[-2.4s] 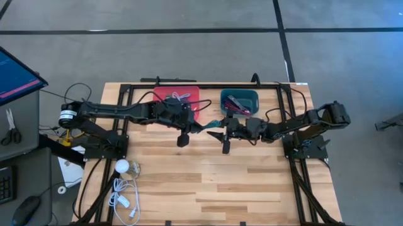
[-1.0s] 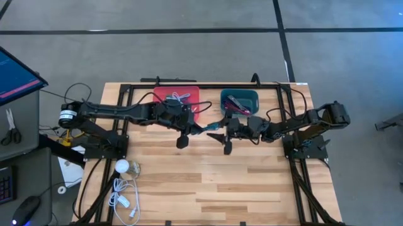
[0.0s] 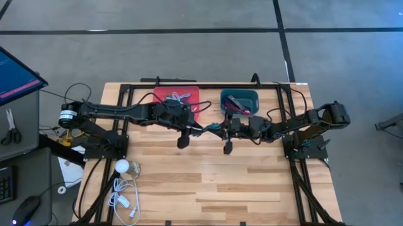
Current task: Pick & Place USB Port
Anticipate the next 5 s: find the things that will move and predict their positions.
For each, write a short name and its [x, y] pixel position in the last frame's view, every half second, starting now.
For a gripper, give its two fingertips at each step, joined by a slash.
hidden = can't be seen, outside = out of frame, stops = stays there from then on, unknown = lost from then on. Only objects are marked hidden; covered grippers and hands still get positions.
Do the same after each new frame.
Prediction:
teal coiled cable: [209, 128] [209, 128] [227, 113] [238, 103] [242, 101] stops
robot's left gripper: [202, 129]/[202, 131] [192, 124]/[192, 126] [174, 130]/[174, 130] [169, 129]/[169, 129] [169, 129]/[169, 129] [169, 129]/[169, 129] [169, 129]/[169, 129] [169, 129]/[169, 129] [169, 129]/[169, 129] [162, 129]/[162, 130] [152, 128]/[152, 129]
robot's right gripper: [207, 129]/[207, 128] [208, 127]/[208, 127] [223, 114]/[223, 114] [237, 100]/[237, 100] [243, 98]/[243, 98] [236, 99]/[239, 97] [232, 98]/[238, 93] [226, 115]/[230, 107] [234, 131]/[234, 124] [252, 135]/[251, 129] [259, 136]/[258, 132]

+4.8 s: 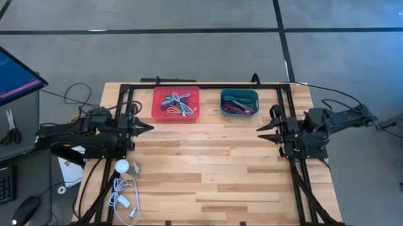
robot's left gripper: [155, 128]/[155, 128] [152, 131]/[152, 131] [152, 131]/[152, 131] [152, 131]/[152, 131] [153, 132]/[153, 132] [158, 138]/[158, 138] stops
robot's right gripper: [258, 136]/[257, 131] [262, 133]/[262, 129] [272, 128]/[272, 126] [270, 131]/[269, 128] [261, 137]/[260, 134] [259, 138]/[258, 136] [256, 141]/[255, 138] stops

